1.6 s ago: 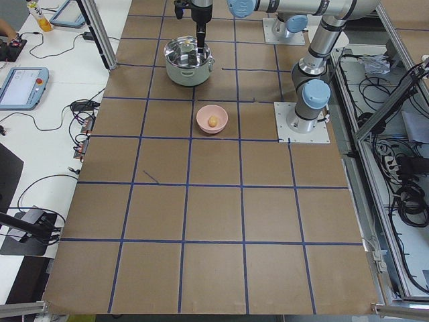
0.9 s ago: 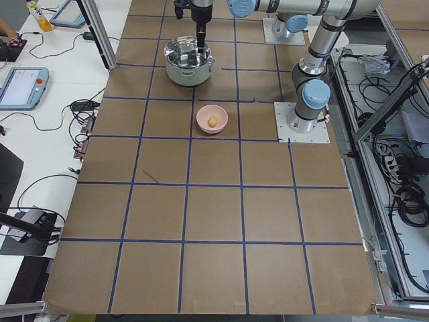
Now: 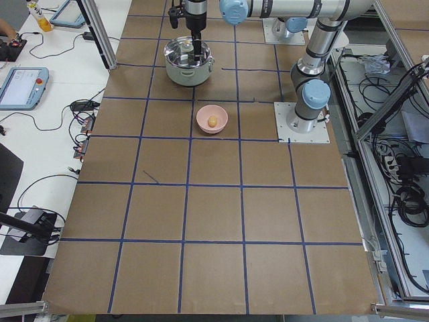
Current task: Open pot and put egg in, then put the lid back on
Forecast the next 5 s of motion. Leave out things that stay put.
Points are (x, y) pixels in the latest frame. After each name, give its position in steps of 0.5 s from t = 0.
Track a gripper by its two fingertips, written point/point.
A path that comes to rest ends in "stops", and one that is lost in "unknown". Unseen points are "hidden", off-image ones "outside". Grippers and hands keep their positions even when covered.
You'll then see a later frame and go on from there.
robot's left gripper: (197, 61)/(195, 48) (191, 71)/(188, 59) (184, 82)/(180, 70) (188, 90)/(180, 78) (197, 97)/(186, 87) (209, 107)/(197, 98) (216, 111)/(203, 102) (221, 117)/(207, 109) (223, 116)/(208, 109) (224, 115)/(207, 109) (219, 117)/(203, 112)

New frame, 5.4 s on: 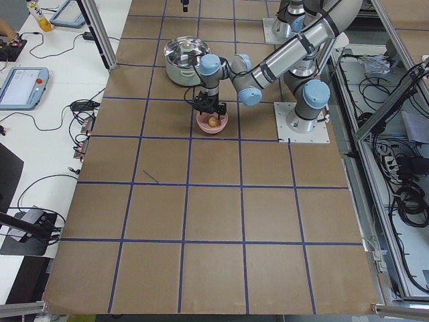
glass pot lid: (187, 51) (187, 51) (187, 51) (187, 51) (187, 51) (187, 51) (187, 51) (186, 51) (187, 46) (189, 29) (193, 15)
robot's left gripper: (219, 119)/(202, 114) (219, 119)/(202, 116) (219, 120)/(203, 116) (219, 121)/(203, 117) (219, 121)/(204, 118) (219, 122)/(205, 119) (219, 122)/(206, 119) (222, 124)/(207, 120) stops
robot's right gripper: (185, 12)/(183, 4) (186, 32)/(186, 23) (187, 46)/(187, 37) (188, 50)/(188, 41) (186, 50)/(186, 42) (186, 51)/(186, 43) (186, 51)/(186, 45) (185, 49)/(185, 43) (184, 47)/(184, 42) (185, 37)/(184, 32) (191, 2)/outside

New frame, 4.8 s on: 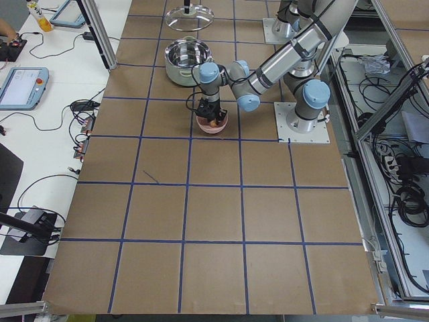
brown egg: (213, 123) (210, 120) (206, 113) (199, 96) (192, 80) hidden hidden hidden hidden hidden hidden
glass pot lid: (190, 18) (199, 8) (206, 0) (208, 0) stops
robot's left gripper: (218, 124)/(210, 122) (214, 123)/(206, 121) (212, 119)/(204, 117) (206, 105)/(198, 103) (196, 83)/(188, 79) (189, 65)/(181, 61) (187, 60)/(180, 57) (189, 62)/(182, 59) (189, 59)/(179, 53) (194, 58)/(183, 50) (204, 57)/(193, 45)
robot's right gripper: (187, 16)/(187, 11) outside outside stops

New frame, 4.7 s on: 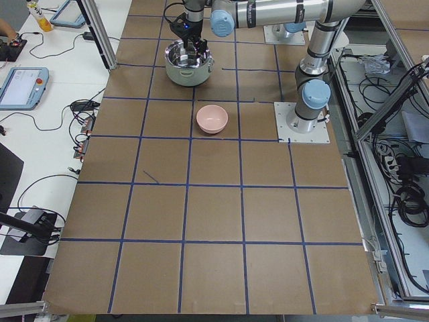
robot's left gripper: (198, 58)/(186, 48) (208, 58)/(198, 46) (214, 54)/(208, 41) (209, 51)/(208, 38) (209, 49)/(210, 34) (210, 47)/(211, 33) (211, 49)/(210, 36) (210, 50)/(210, 37) (209, 51)/(209, 36) (209, 51)/(208, 37) (203, 50)/(202, 36)

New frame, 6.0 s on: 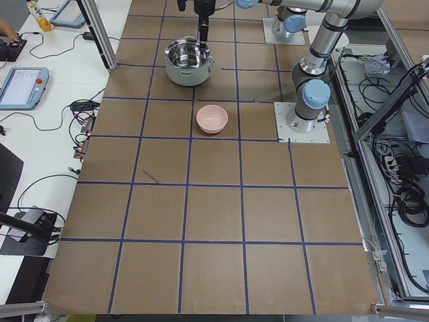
glass pot lid: (212, 0) (212, 0) (212, 0) (212, 0) (212, 0) (212, 0) (212, 0) (211, 0) (209, 0) (201, 9) (190, 20)
robot's right gripper: outside outside outside outside outside outside outside outside outside outside (189, 16)/(187, 11)

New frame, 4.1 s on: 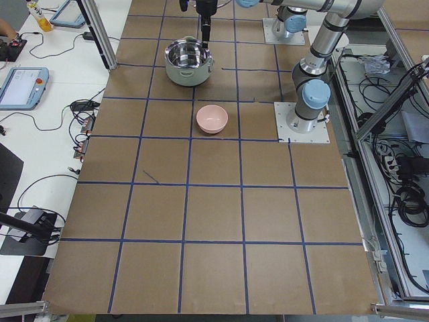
glass pot lid: (209, 0) (198, 11) (189, 22) (187, 32) (185, 43) (184, 51) stops
robot's right gripper: outside outside (187, 21)/(185, 16) (185, 36)/(183, 31) (184, 43)/(182, 38) (183, 47)/(181, 42) (184, 48)/(182, 43) (184, 47)/(181, 41) (184, 35)/(179, 26) (180, 27)/(175, 17) (185, 6)/outside

